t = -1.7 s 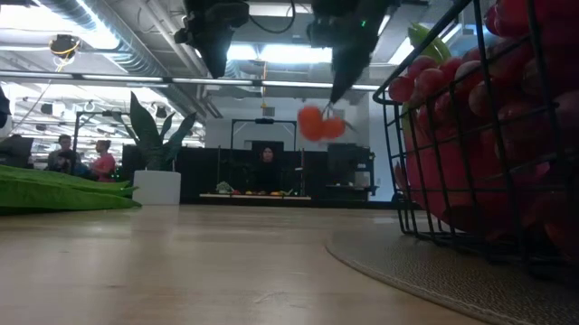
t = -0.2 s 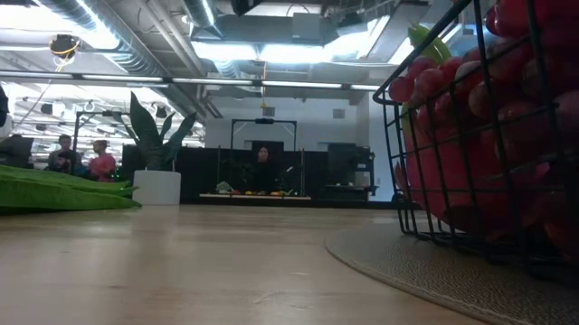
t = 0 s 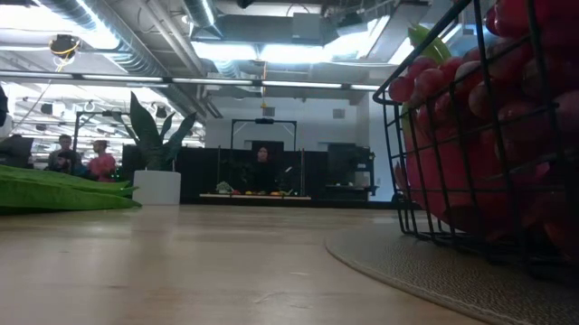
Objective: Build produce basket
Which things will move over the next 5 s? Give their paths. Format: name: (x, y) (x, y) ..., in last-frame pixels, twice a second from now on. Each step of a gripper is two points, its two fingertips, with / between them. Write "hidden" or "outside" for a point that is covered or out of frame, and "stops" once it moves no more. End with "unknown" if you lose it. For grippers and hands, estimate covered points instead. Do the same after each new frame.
green leafy vegetable: (49, 191) (49, 191) (49, 191) (49, 191) (49, 191) (49, 191) (49, 191) (49, 191) (53, 191) (94, 178) (199, 121)
robot's left gripper: outside outside outside (188, 78)/(194, 77) (143, 146)/(149, 148) (141, 177)/(145, 179) (137, 182)/(142, 185) (133, 195)/(137, 198) (133, 198)/(133, 199) (168, 150)/(168, 150) (233, 44)/(233, 44)

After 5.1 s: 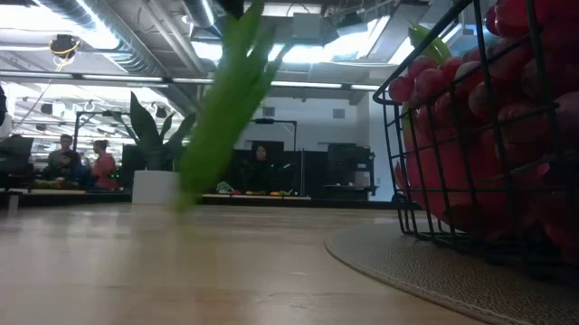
green leafy vegetable: (226, 105) (253, 23) hidden hidden hidden hidden hidden hidden hidden hidden hidden
robot's left gripper: (241, 25)/(241, 25) outside outside outside outside outside outside outside outside outside outside
robot's right gripper: outside/(469, 1) outside outside outside outside outside outside outside outside outside outside

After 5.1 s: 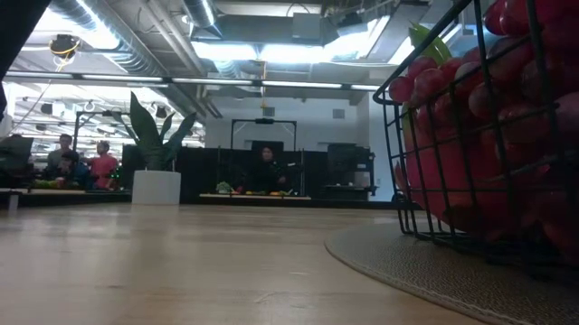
robot's left gripper: outside outside outside outside outside outside outside (125, 29)/(125, 29) (131, 64)/(131, 64) (131, 71)/(130, 70) (131, 71)/(130, 70)
robot's right gripper: outside outside outside outside outside outside outside (504, 18)/(504, 18) (498, 65)/(498, 65) stops

